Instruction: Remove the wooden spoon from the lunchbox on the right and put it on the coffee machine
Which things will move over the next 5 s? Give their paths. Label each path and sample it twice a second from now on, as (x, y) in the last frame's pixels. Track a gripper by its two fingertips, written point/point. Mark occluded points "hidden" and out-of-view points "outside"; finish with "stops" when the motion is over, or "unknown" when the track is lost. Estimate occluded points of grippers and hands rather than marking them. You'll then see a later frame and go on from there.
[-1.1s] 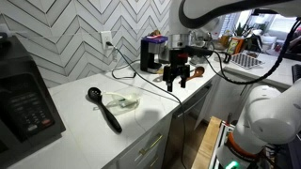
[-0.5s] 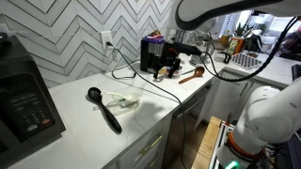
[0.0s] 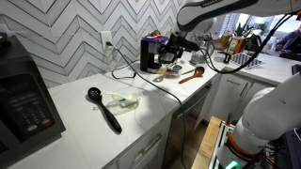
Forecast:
light wooden spoon: (166, 69) (166, 69) (166, 69) (166, 69) (166, 69) (166, 69) (166, 69) (166, 68) (164, 67) (162, 59) (161, 40)
gripper: (172, 63)/(159, 60) (173, 61)/(161, 58) (173, 62)/(161, 58) (179, 65)/(167, 60) (177, 68)/(166, 62) (171, 71)/(161, 66) (166, 72)/(156, 67) (165, 72)/(157, 68) (161, 70)/(159, 69) (159, 63)/(158, 62) (161, 49)/(160, 49)

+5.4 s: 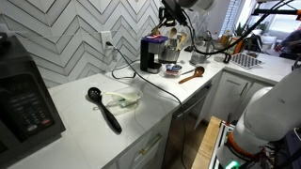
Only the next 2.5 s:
light wooden spoon: (159, 25) (151, 24) (151, 33) (151, 35) stops
gripper: (160, 28)/(159, 27) (150, 25)/(149, 24) (153, 33)/(152, 32) (152, 35)/(151, 34) (153, 39)/(150, 36) (157, 36)/(149, 27)

